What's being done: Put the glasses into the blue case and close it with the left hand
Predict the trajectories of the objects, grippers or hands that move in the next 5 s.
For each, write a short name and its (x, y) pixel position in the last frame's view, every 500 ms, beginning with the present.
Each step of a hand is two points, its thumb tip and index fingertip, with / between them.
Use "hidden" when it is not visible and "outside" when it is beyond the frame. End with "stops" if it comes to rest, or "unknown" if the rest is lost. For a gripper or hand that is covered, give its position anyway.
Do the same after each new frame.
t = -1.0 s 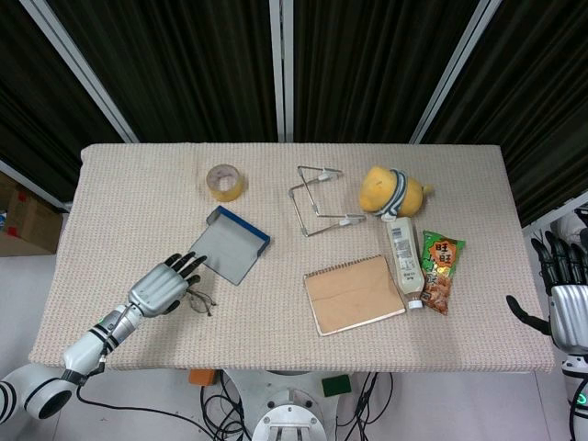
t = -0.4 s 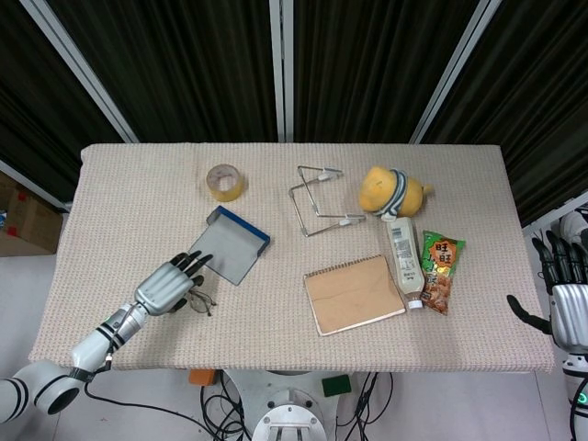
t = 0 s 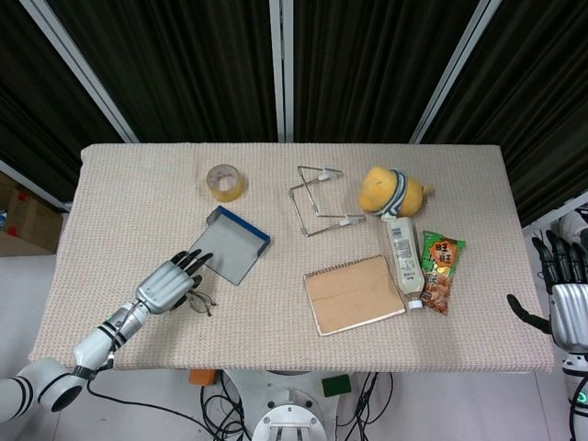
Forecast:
thin-framed glasses: (193, 297) (193, 297) (192, 296) (197, 284) (214, 261) (226, 243) (235, 238) stops
left robot hand: (187, 298)/(200, 278) (191, 295)/(202, 280) (195, 290)/(202, 279) (200, 278)/(206, 267) (215, 256)/(221, 244) (229, 236)/(235, 225) (236, 234)/(243, 224) (238, 233)/(245, 222) (232, 235)/(243, 218) (215, 248)/(229, 226) (195, 271)/(216, 246)
right robot hand: (509, 296)/(535, 238) (510, 296)/(535, 239) (510, 296)/(535, 239) (510, 295)/(536, 238) (513, 294)/(539, 237) (518, 295)/(544, 238) (523, 295)/(551, 239) (525, 294)/(553, 239) (522, 294)/(549, 238) (519, 294)/(543, 238) (515, 293)/(539, 237)

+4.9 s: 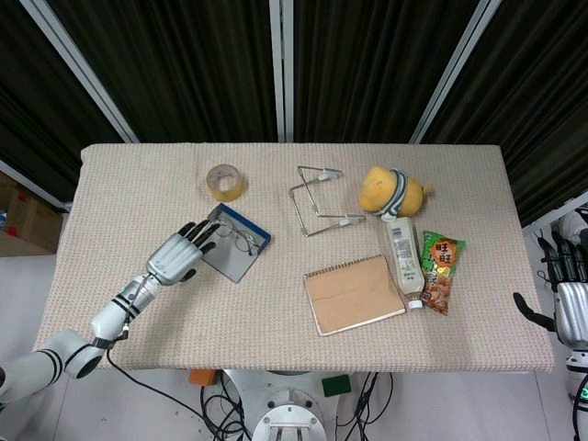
thin-framed glasses: (236, 235) (236, 235) (236, 235) (237, 235) (243, 234) (244, 234) (234, 245) (208, 264) hidden hidden hidden
blue folding glasses case: (231, 242) (231, 242) (231, 242) (231, 241) (237, 239) (239, 237) (232, 245) (207, 260) stops
left robot hand: (195, 271)/(215, 245) (199, 273)/(221, 248) (204, 273)/(228, 249) (211, 268)/(231, 248) (221, 263)/(236, 246) (226, 261)/(239, 245) (220, 259)/(229, 246) (194, 263)/(202, 252) (204, 261)/(216, 249) (211, 259)/(237, 231) (204, 257)/(231, 218)

